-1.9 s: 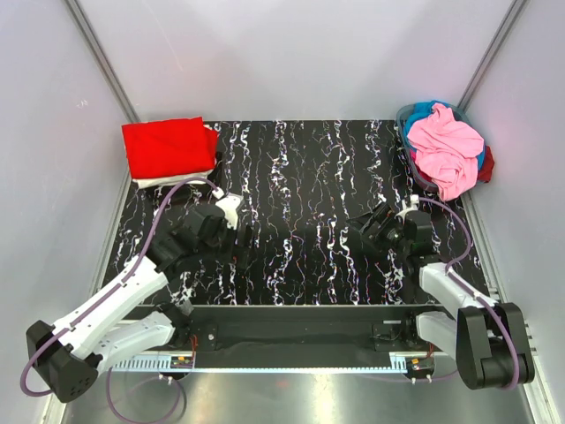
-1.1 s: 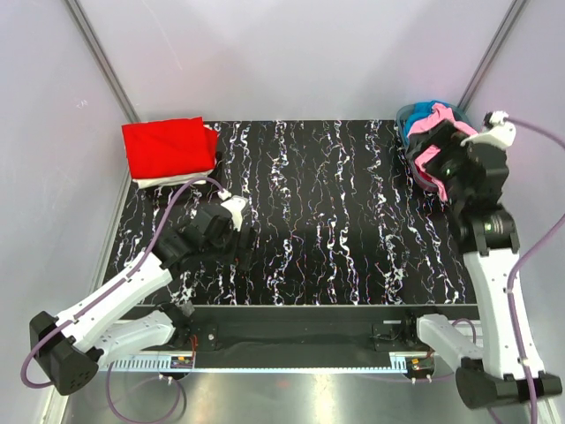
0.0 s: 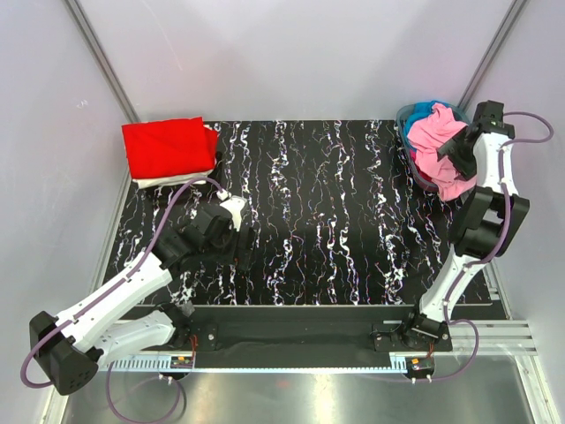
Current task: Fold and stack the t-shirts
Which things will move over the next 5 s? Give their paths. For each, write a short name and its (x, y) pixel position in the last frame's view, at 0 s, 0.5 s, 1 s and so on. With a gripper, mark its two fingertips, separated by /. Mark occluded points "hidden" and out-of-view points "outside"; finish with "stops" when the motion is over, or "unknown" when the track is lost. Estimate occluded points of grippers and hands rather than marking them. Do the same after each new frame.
pink t-shirt: (446, 150) (446, 150) (446, 149) (422, 141) (400, 167) (394, 179) (365, 165) (319, 177) (296, 230) (296, 252) (296, 252)
robot's left gripper: (226, 248)/(254, 258) (226, 248)/(254, 258) (226, 248)/(254, 258) (222, 247)/(251, 256) (221, 246)/(250, 255) (220, 247)/(250, 256) (220, 247)/(250, 256) (219, 246)/(249, 254) (217, 244)/(247, 253) (216, 264)/(244, 263) (208, 292)/(229, 285)
robot's right gripper: (441, 160)/(457, 177) (442, 171)/(456, 186) (442, 177)/(442, 177) (400, 93)/(400, 93) (371, 181)/(395, 199) (368, 205)/(392, 221) (357, 207)/(357, 207) (324, 80)/(324, 80) (365, 204)/(387, 223) (366, 201)/(389, 219) (363, 215)/(385, 232)

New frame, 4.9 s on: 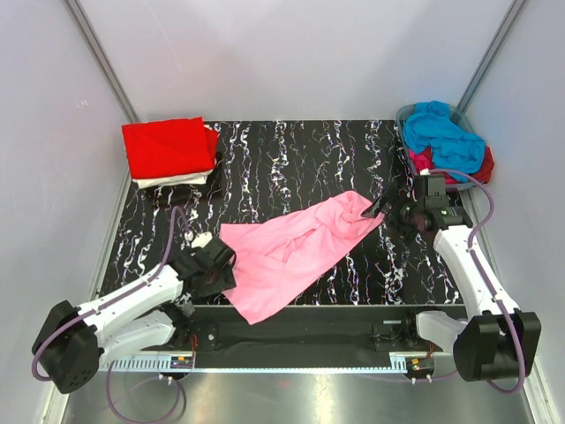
pink t-shirt: (296, 252) (296, 252) (296, 250) (286, 247) (286, 247) (286, 247) (287, 247) (298, 232) (305, 241) (307, 259) (327, 235)
robot's left gripper: (208, 292)/(230, 285) (217, 283)/(226, 280) (228, 259)/(228, 259) (208, 254)/(208, 254) (212, 267)/(212, 267) (213, 267)/(213, 267) (213, 267)/(213, 267) (202, 259)/(202, 259) (106, 224)/(106, 224) (84, 159)/(84, 159) (217, 99)/(244, 106)
robot's right gripper: (363, 214)/(385, 232) (361, 221)/(383, 238) (360, 224)/(383, 238) (324, 207)/(348, 213) (307, 210)/(324, 209) (310, 217)/(319, 216) (319, 211)/(319, 211) (396, 160)/(396, 160) (496, 174)/(496, 174) (520, 119)/(520, 119) (377, 129)/(404, 134)

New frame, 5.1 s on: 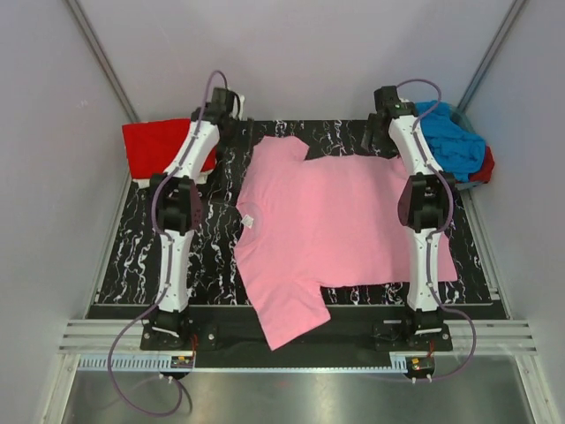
pink t-shirt: (334, 225) (335, 215) (335, 215) (323, 216) (306, 218) stops
robot's left gripper: (220, 144)/(245, 148) (217, 157)/(247, 160) (265, 224)/(288, 224) (255, 220)/(276, 216) (212, 242)/(235, 235) (202, 232)/(229, 226) (224, 310)/(248, 310) (234, 315)/(255, 314) (241, 311)/(249, 311) (245, 307)/(252, 307) (242, 316)/(255, 317)
robot's right gripper: (371, 148)/(398, 153) (363, 156)/(391, 166) (312, 176)/(338, 179) (292, 186)/(317, 186) (260, 196)/(285, 195) (269, 186)/(296, 185) (320, 202)/(351, 206) (330, 224)/(359, 229) (344, 234)/(374, 241) (377, 250)/(402, 272) (375, 253)/(400, 275)

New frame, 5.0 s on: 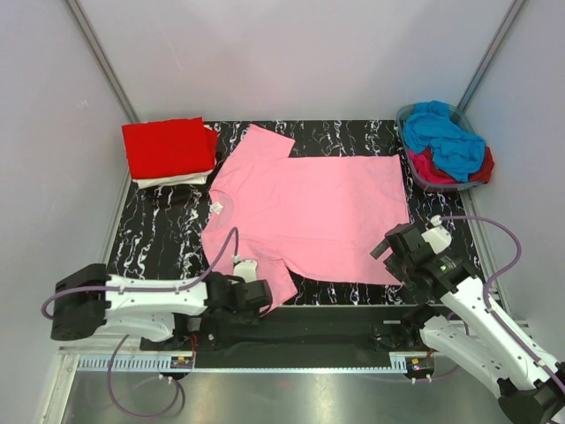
pink t-shirt: (305, 218) (305, 218) (305, 218) (305, 217) (305, 217) (305, 217) (309, 216) (311, 207) (309, 203) (308, 199) (308, 198)
robot's left gripper: (242, 316)/(255, 317) (250, 314)/(253, 314) (251, 308)/(251, 308) (251, 296)/(251, 296) (250, 294)/(250, 294) (244, 294)/(244, 294) (239, 275)/(239, 275) (238, 215)/(238, 215) (244, 187)/(244, 187) (245, 167)/(245, 167) (240, 162)/(251, 165)
robot's right gripper: (375, 253)/(400, 275) (376, 251)/(400, 273) (386, 254)/(406, 280) (396, 269)/(405, 292) (395, 268)/(401, 280) (397, 266)/(398, 267) (400, 262)/(400, 262) (398, 239)/(398, 239) (397, 225)/(397, 225) (397, 222)/(397, 222) (395, 206)/(413, 229)

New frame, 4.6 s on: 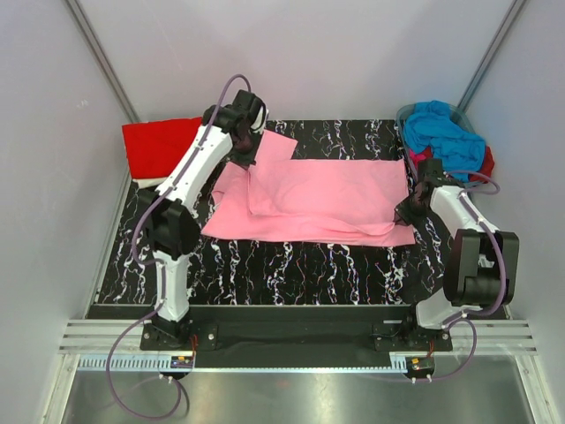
pink t-shirt: (308, 198) (308, 198) (308, 197) (308, 197) (309, 205) (311, 213) (312, 218) stops
robot's left gripper: (246, 168)/(246, 168) (234, 160)/(249, 163) (203, 225)/(221, 221) (205, 238)/(223, 230) (218, 238)/(218, 238) (208, 233)/(208, 233) (198, 242)/(211, 235) (228, 234)/(231, 233) (220, 256)/(220, 256) stops
robot's right gripper: (396, 222)/(397, 222) (400, 203)/(418, 226) (406, 234)/(420, 257) (400, 240)/(411, 258) (406, 244)/(406, 244) (417, 248)/(417, 248) (416, 236)/(431, 261) (359, 215)/(379, 225) (248, 220)/(267, 213) (249, 243)/(264, 234) (258, 236)/(260, 235)

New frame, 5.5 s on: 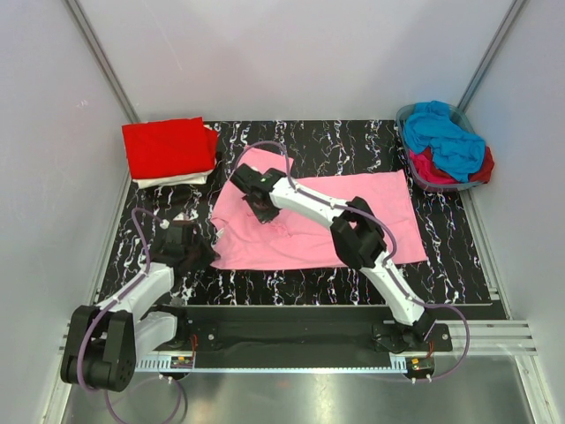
robot's left gripper: (219, 256)/(219, 256) (215, 260)/(216, 260) (207, 244)/(216, 237) (221, 261)/(231, 255) (213, 273)/(223, 265) (216, 196)/(232, 189) (236, 136)/(254, 134) (237, 152)/(254, 148) (246, 152)/(252, 150) (251, 153)/(251, 153) (251, 152)/(251, 152)
robot's right gripper: (270, 219)/(271, 219) (284, 189)/(308, 180) (356, 213)/(384, 221) (360, 245)/(381, 259) (369, 253)/(392, 274) (351, 239)/(371, 256) (333, 247)/(350, 253) (331, 245)/(347, 251) (330, 246)/(346, 253) (330, 248)/(346, 254) (349, 203)/(372, 217)

